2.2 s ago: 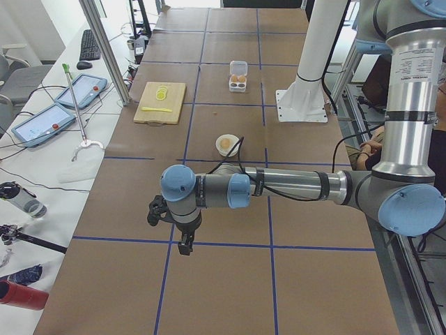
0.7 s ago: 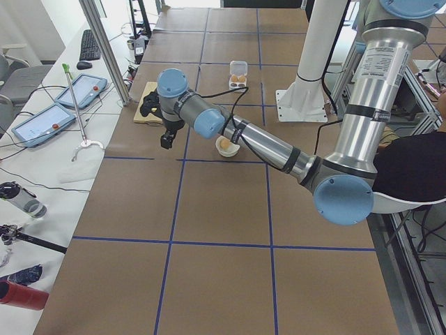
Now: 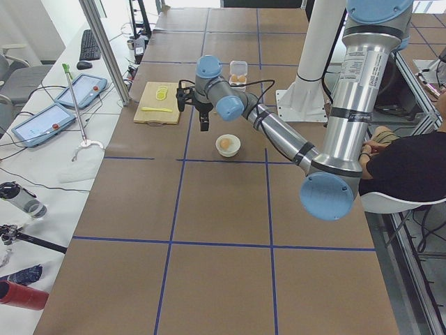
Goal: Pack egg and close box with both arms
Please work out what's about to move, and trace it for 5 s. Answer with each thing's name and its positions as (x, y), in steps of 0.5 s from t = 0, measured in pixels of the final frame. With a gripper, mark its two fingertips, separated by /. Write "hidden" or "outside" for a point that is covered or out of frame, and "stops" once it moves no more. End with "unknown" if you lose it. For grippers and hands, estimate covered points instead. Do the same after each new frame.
robot's left gripper: (200, 130)/(199, 112) (219, 139)/(213, 124) (221, 143)/(215, 129) (226, 146)/(220, 133) (228, 148)/(223, 135) (229, 149)/(224, 136) (229, 148)/(224, 136) (229, 148)/(224, 137) (230, 149)/(225, 138) (231, 150)/(227, 139) (231, 152)/(227, 141)

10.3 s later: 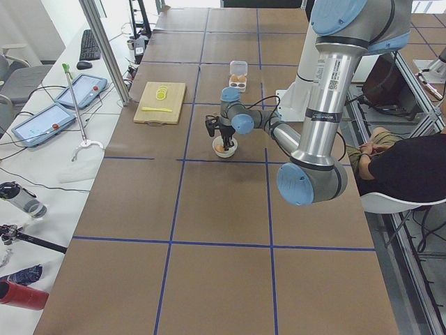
brown egg: (220, 149) (220, 149) (219, 150) (219, 150) (218, 150) (217, 151) (217, 150) (217, 149) (220, 141) (219, 128) (222, 113)
robot's left gripper: (227, 150)/(226, 149) (225, 154)/(221, 144) (225, 156)/(219, 143) (224, 156)/(219, 145) (222, 156)/(218, 146) (222, 158)/(218, 148) (222, 157)/(218, 148) (221, 155)/(217, 147) (224, 148)/(220, 139) (222, 130)/(218, 121) (220, 102)/(216, 93)

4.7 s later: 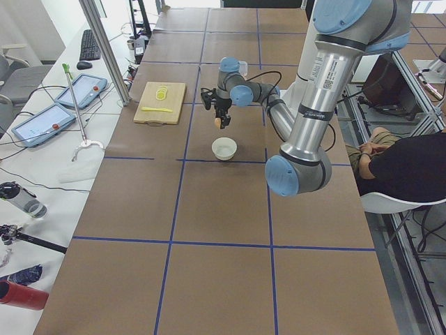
brown egg: (218, 123) (223, 108) (229, 93) (234, 78) (234, 80) stops
robot's left gripper: (220, 120)/(216, 111) (224, 98)/(219, 88) (234, 86)/(229, 77) (239, 83)/(234, 74) (240, 83)/(235, 74) (240, 85)/(235, 73) (238, 81)/(232, 68) (227, 79)/(221, 65) (218, 90)/(213, 76) (199, 102)/(197, 87) (177, 117)/(178, 102)
robot's right gripper: (225, 2)/outside (225, 2)/outside (224, 1)/outside (223, 1)/outside (223, 1)/outside (221, 0)/outside outside outside (221, 8)/(223, 3) (226, 26)/(228, 22) (234, 48)/(235, 46)

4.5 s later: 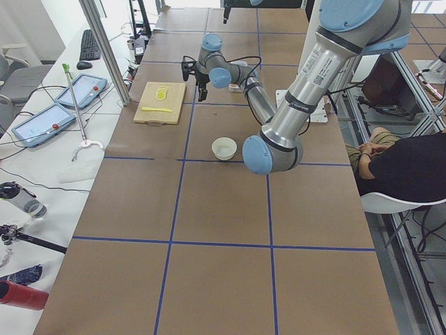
robot's left gripper: (198, 103)/(196, 88) (176, 117)/(178, 102) (167, 128)/(171, 113) (165, 137)/(169, 122) (164, 140)/(168, 126) (162, 141)/(166, 126) (161, 143)/(165, 128) (160, 148)/(166, 133) (160, 160)/(168, 145) (149, 173)/(161, 158) (139, 206)/(156, 190)
robot's right gripper: (226, 27)/(228, 23) (235, 49)/(236, 46) (240, 55)/(240, 55) (238, 61)/(238, 61) (240, 65)/(240, 65) (240, 71)/(240, 71) (238, 78)/(238, 78) (236, 77)/(236, 77) (222, 64)/(223, 63) (208, 39)/(208, 35) (210, 17)/(208, 11)

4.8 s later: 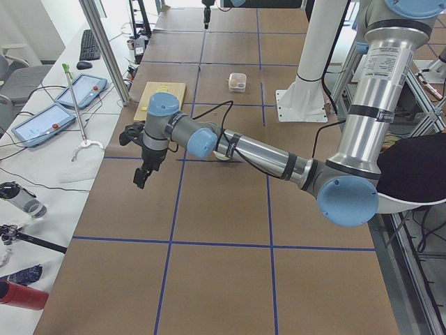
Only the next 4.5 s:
robot's left gripper: (140, 192)/(155, 176) (147, 227)/(164, 208) (160, 240)/(177, 220) (171, 250)/(186, 229) (182, 238)/(192, 214) (185, 236)/(192, 212) (186, 240)/(191, 216) stops
robot's right gripper: (208, 26)/(207, 20) (215, 11)/(211, 5) (218, 9)/(215, 4) (222, 9)/(219, 4) (223, 10)/(221, 5) (223, 9)/(221, 5) (223, 8)/(222, 4) stops

